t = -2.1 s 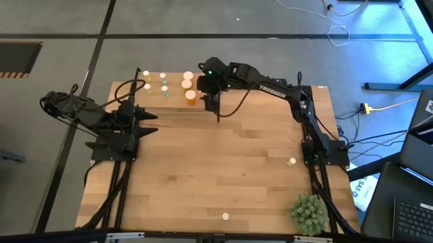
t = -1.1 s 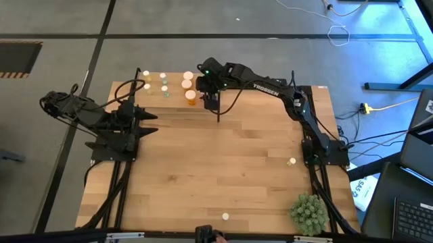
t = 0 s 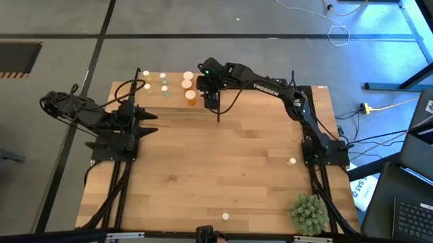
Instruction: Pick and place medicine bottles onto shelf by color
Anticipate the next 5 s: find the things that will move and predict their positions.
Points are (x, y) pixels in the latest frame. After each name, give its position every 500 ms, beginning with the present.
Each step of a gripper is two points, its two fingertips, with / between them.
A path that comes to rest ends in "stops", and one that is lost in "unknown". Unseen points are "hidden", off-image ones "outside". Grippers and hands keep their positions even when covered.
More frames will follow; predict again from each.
robot's right gripper: (202, 96)/(202, 88) (202, 96)/(202, 89) (201, 95)/(202, 88) (202, 96)/(202, 88) (202, 96)/(202, 90) (202, 96)/(202, 90) (204, 98)/(204, 93) (206, 102)/(207, 97) (208, 104)/(209, 99) stops

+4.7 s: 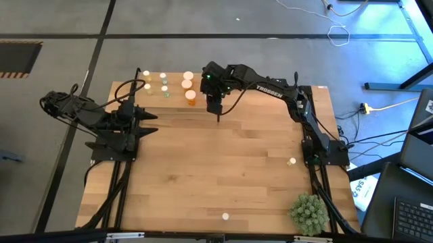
robot's left gripper: (159, 118)/(159, 129) (159, 118)/(159, 129) (159, 118)/(159, 129) (159, 118)/(159, 129) (158, 119)/(159, 130) (159, 128)/(158, 140) (159, 140)/(156, 152) (156, 148)/(152, 160) stops
robot's right gripper: (209, 102)/(210, 97) (209, 104)/(211, 96) (212, 104)/(214, 96) (216, 97)/(218, 89) (219, 107)/(221, 97) (236, 142)/(238, 131) (245, 157)/(249, 147) (240, 194)/(247, 187) (230, 202)/(238, 199) (222, 212)/(230, 209) (221, 209)/(229, 206)

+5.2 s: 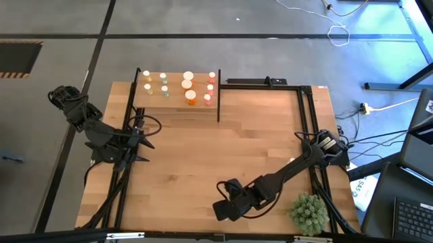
robot's left gripper: (155, 149)/(150, 161) (155, 149)/(150, 161) (155, 149)/(150, 161) (155, 149)/(150, 161) (155, 149)/(150, 161) (155, 149)/(150, 160) (161, 150)/(157, 162) (178, 167)/(173, 178) (194, 164)/(191, 176) (207, 186)/(203, 196) (220, 199)/(215, 208)
robot's right gripper: (221, 211)/(229, 207) (224, 214)/(232, 212) (223, 214)/(232, 212) (222, 215)/(230, 213) (222, 214)/(230, 211) (247, 193)/(255, 188) (246, 183)/(255, 178) (250, 183)/(258, 177) (254, 169)/(260, 160) (254, 160)/(258, 150) (255, 158)/(259, 148)

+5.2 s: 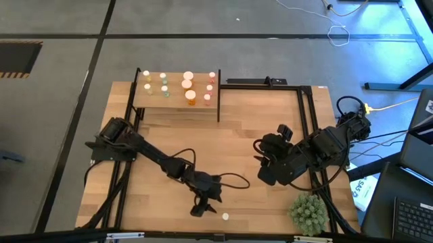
robot's left gripper: (221, 202)/(217, 212) (224, 205)/(220, 215) (225, 203)/(221, 213) (224, 206)/(219, 215) (224, 205)/(220, 215) (223, 209)/(219, 218) (227, 213)/(222, 223) (230, 214)/(225, 224) (229, 212)/(225, 222) stops
robot's right gripper: (255, 158)/(259, 147) (255, 159)/(259, 149) (257, 170)/(258, 159) (257, 197)/(253, 185) stops

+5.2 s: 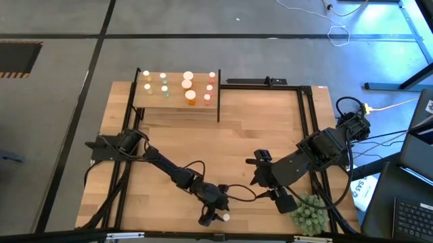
green medicine bottle with white cap: (226, 217) (226, 217) (226, 217) (226, 217) (226, 216) (227, 215) (228, 213) (229, 212) (230, 209) (229, 200) (226, 188)
robot's left gripper: (229, 211)/(224, 221) (229, 213)/(224, 223) (229, 215)/(224, 223) (229, 215)/(225, 222) (230, 214)/(226, 221) (229, 214)/(227, 219) (231, 212)/(229, 216) (231, 211)/(229, 216) (232, 210)/(230, 215) (231, 199)/(229, 204) (229, 188)/(227, 194)

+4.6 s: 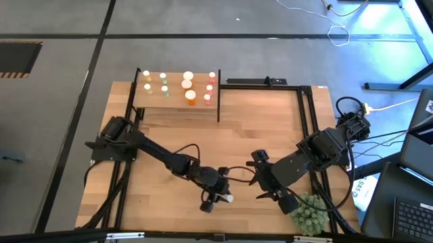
green medicine bottle with white cap: (229, 198) (225, 186) (221, 171) (215, 151) (201, 130) (179, 115) (164, 108) (159, 109) (163, 107) (164, 102) (164, 99)
robot's left gripper: (232, 197)/(230, 202) (228, 185)/(226, 190) (222, 169)/(221, 175) (217, 149)/(217, 154) (204, 128)/(205, 133) (180, 111)/(183, 116) (165, 105)/(168, 108) (159, 105)/(162, 109) (164, 104)/(168, 108) (164, 99)/(168, 102) (164, 96)/(167, 99)
robot's right gripper: (257, 198)/(250, 186) (256, 198)/(249, 186) (246, 172)/(246, 159) (256, 156)/(260, 145) (251, 139)/(258, 129) (238, 140)/(243, 129) (224, 143)/(227, 132) (215, 145)/(217, 134) (209, 145)/(211, 134) (204, 146)/(206, 136) (204, 146)/(206, 135)

